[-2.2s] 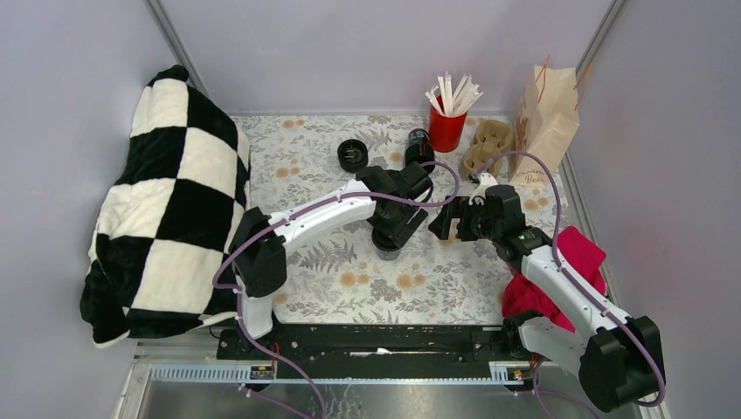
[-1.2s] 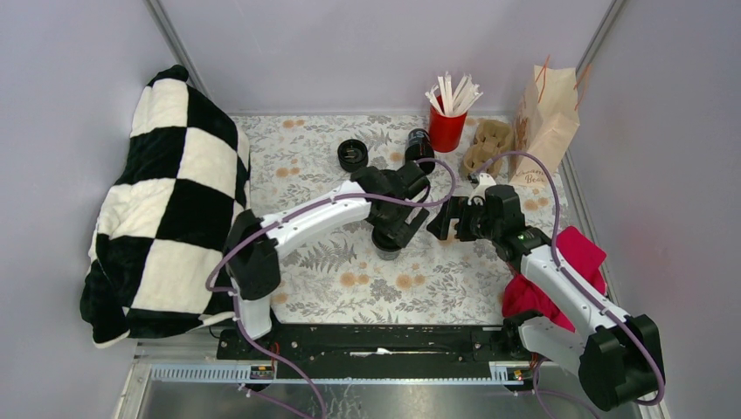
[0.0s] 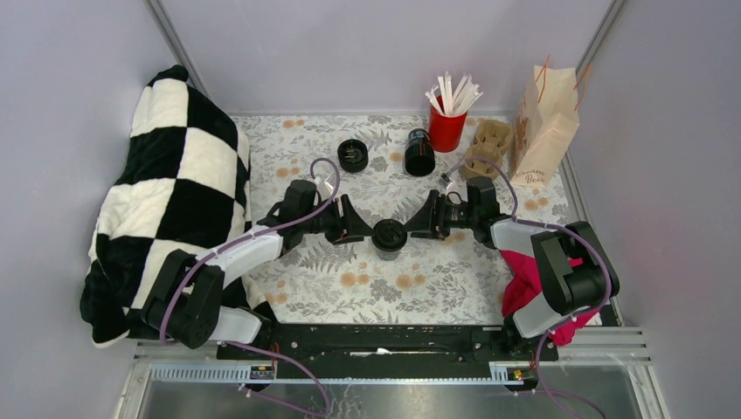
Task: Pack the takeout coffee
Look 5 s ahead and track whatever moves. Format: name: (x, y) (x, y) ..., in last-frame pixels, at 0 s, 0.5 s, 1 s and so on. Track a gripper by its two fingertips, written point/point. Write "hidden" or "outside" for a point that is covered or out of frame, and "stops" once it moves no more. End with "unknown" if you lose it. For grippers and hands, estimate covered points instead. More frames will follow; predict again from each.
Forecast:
black coffee cup with lid: (389, 238) (389, 238) (387, 228) (381, 222) stops
robot's left gripper: (365, 237)/(374, 232) (370, 241)/(377, 238) (370, 241)/(377, 238) (362, 221)/(372, 217) stops
robot's right gripper: (403, 227)/(411, 233) (398, 230)/(404, 234) (395, 232)/(401, 236) (391, 219)/(401, 224) (388, 215)/(398, 221) (386, 215)/(395, 223) (399, 205)/(403, 212) (394, 215)/(396, 219) (395, 219)/(396, 221) (392, 210)/(397, 219) (380, 208)/(388, 214)

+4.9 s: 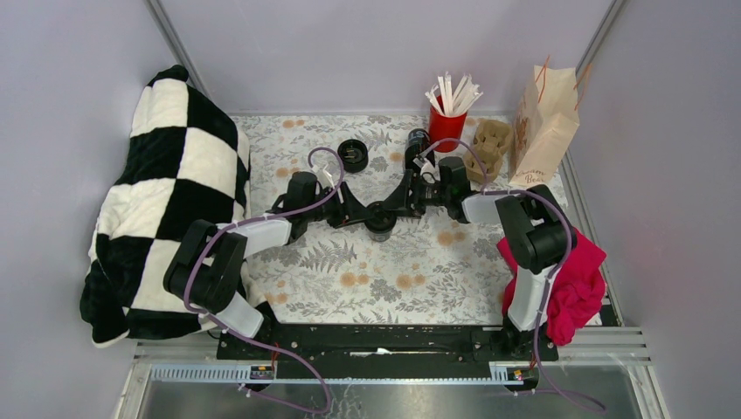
robot's right gripper: (380, 207)/(390, 213) (380, 207)/(391, 215) (387, 224)/(398, 231) (387, 221)/(394, 227) (387, 215)/(394, 222) (379, 201)/(388, 211) (380, 206)/(388, 215) (383, 208)/(390, 215) (401, 206)/(407, 217) (400, 215)/(404, 221) (399, 208)/(405, 217)

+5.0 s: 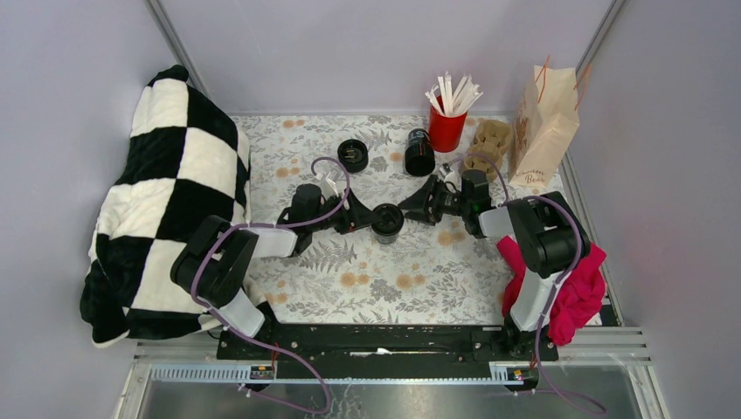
open black cup: (419, 155) (419, 155) (419, 155) (419, 155) (419, 155) (419, 155) (419, 155) (418, 156) (411, 149) (404, 139) (407, 146)
dark cup with brownish interior: (419, 149) (419, 149) (419, 149) (419, 149) (419, 149) (419, 149) (419, 149) (418, 150) (411, 145) (404, 136) (403, 134)
robot's left gripper: (369, 224)/(380, 219) (369, 224)/(380, 219) (369, 224)/(380, 219) (369, 224)/(380, 219) (362, 224)/(380, 217) (350, 219)/(374, 214) (344, 213)/(369, 212) (338, 208)/(363, 206) stops
robot's right gripper: (398, 206)/(404, 215) (391, 201)/(397, 212) (389, 204)/(395, 214) (390, 204)/(398, 214) (400, 207)/(412, 217) (415, 175)/(438, 176) (428, 172)/(448, 165) (428, 161)/(439, 153) (428, 152)/(428, 152) (418, 127)/(418, 127) (419, 157)/(419, 157)

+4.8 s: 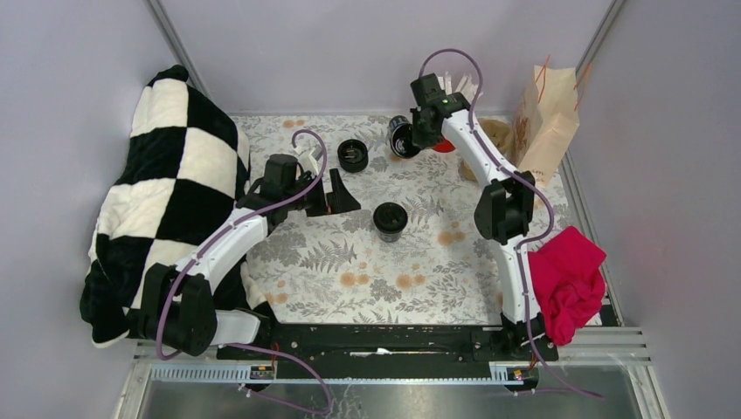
open black cup: (403, 139) (417, 161) (418, 155) (418, 148) (420, 151) (430, 161) (437, 160) (443, 160) (447, 159) stops
dark cup with brownish interior: (402, 134) (405, 133) (408, 134) (411, 134) (410, 133) (413, 131) (417, 132) (420, 133) (418, 135) (411, 138) (405, 141)
robot's left gripper: (337, 208)/(359, 205) (341, 198)/(363, 192) (363, 156)/(383, 151) (380, 134)/(400, 135) (394, 132)/(409, 132) (393, 141)/(411, 143) (400, 132)/(417, 136) (401, 134)/(412, 137) (408, 132)/(408, 132) (395, 133)/(395, 133) (389, 141)/(389, 141)
robot's right gripper: (420, 147)/(420, 147) (428, 167)/(429, 167) (436, 159)/(437, 159) (432, 154)/(433, 154) (433, 156)/(433, 156) (443, 166)/(444, 166) (454, 167)/(454, 167) (458, 167)/(458, 167) stops

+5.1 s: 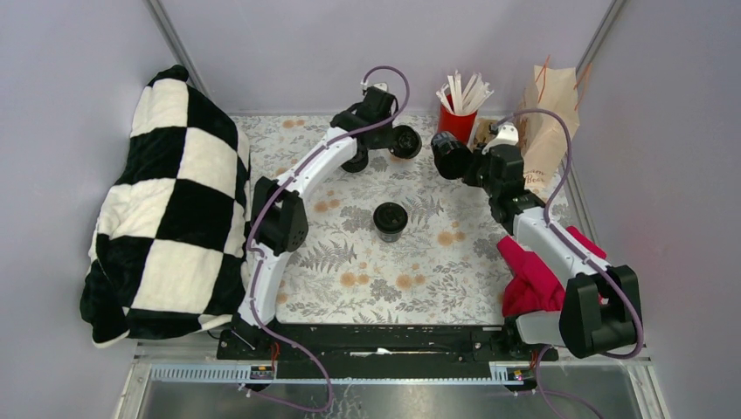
black coffee cup with lid: (390, 221) (390, 221) (390, 221) (390, 221) (390, 221) (383, 223) (360, 229) stops
open black cup: (450, 155) (445, 159) (440, 165) (437, 177) (435, 191) (431, 202) (428, 205) (426, 200) stops
dark cup with brownish interior: (404, 141) (401, 148) (404, 161) (420, 185) (421, 196) (416, 190) (397, 141) stops
robot's left gripper: (386, 143)/(386, 143) (384, 159)/(384, 159) (385, 173)/(385, 173) (404, 185)/(404, 185) (408, 199)/(408, 199) (404, 209)/(413, 208) (364, 165)/(386, 161) (367, 147)/(389, 155) (366, 137)/(381, 149) (363, 145)/(378, 155) (361, 125)/(381, 137)
robot's right gripper: (463, 163)/(464, 163) (458, 162)/(459, 162) (456, 172)/(456, 172) (449, 188)/(449, 189) (451, 199)/(452, 199) (451, 208)/(451, 208) (437, 195)/(451, 194) (429, 186)/(447, 185) (426, 178)/(446, 177) stops

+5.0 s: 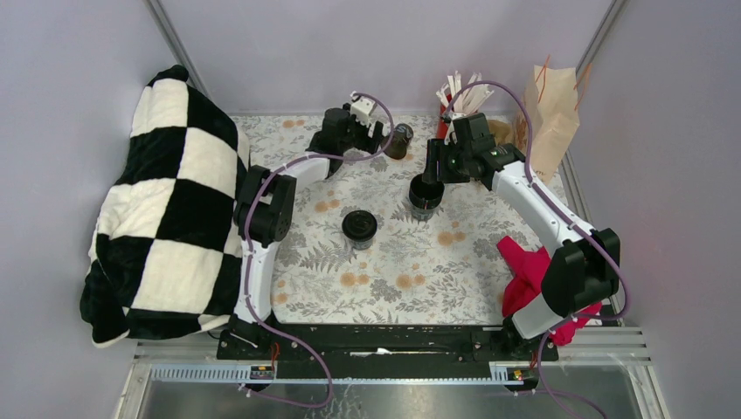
open black cup: (425, 197) (425, 197) (425, 197) (425, 197) (425, 197) (425, 197) (425, 197) (425, 197) (425, 197) (422, 191) (412, 172)
dark cup with brownish interior: (398, 141) (398, 141) (399, 136) (397, 119) (393, 102) (408, 158) (420, 177) (424, 187) (426, 192) (423, 186) (413, 167)
robot's left gripper: (361, 125)/(382, 136) (371, 137)/(382, 149) (379, 137)/(387, 146) (378, 133)/(378, 133) (378, 105)/(378, 105) (398, 170)/(398, 170) (405, 175)/(405, 175) (403, 178)/(410, 176) (390, 177)/(414, 174) (391, 163)/(414, 155) (408, 170)/(421, 158)
robot's right gripper: (423, 179)/(442, 178) (424, 176)/(444, 174) (424, 177)/(443, 176) (434, 173)/(456, 172) (448, 175)/(473, 176) (453, 186)/(480, 187) (453, 191)/(480, 191) (450, 192)/(476, 195) (426, 222)/(448, 220) (415, 215)/(436, 214) (402, 195)/(422, 195)

